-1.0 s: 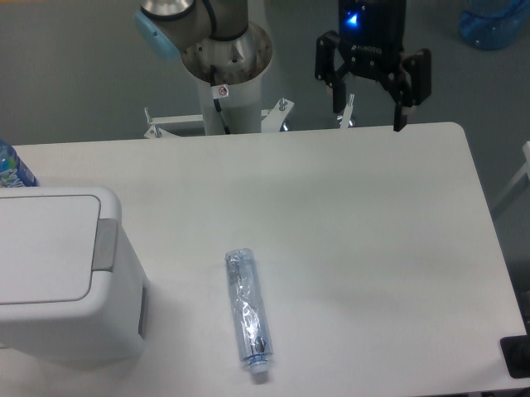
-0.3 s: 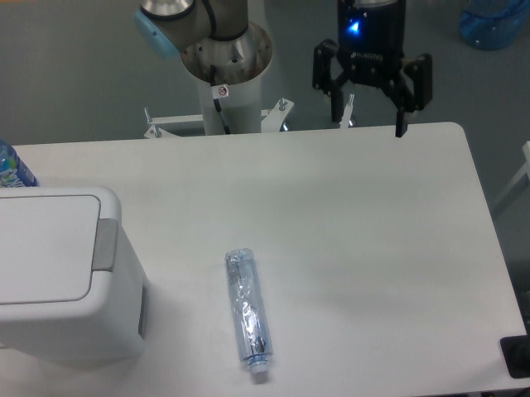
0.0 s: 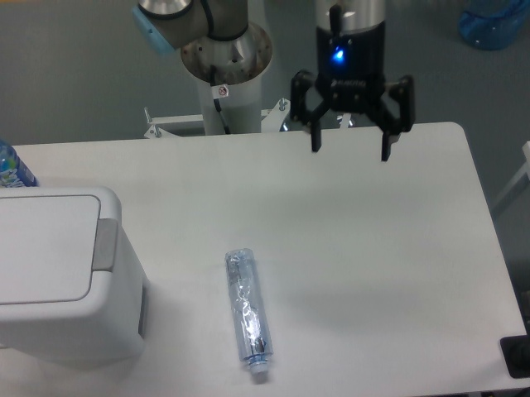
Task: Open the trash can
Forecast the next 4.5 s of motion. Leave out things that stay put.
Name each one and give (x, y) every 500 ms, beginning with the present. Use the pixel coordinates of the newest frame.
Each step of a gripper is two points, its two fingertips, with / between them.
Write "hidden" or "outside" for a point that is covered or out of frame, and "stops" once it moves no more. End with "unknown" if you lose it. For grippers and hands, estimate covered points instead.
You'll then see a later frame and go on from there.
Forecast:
gripper: (385, 156)/(321, 149) (326, 191)/(261, 187) (250, 228)/(185, 222) (216, 245)/(149, 245) (191, 249)/(125, 247) (177, 247)/(111, 245) (174, 248)/(108, 245) (175, 250)/(110, 248) (178, 248)/(110, 246) (236, 237)/(167, 240)

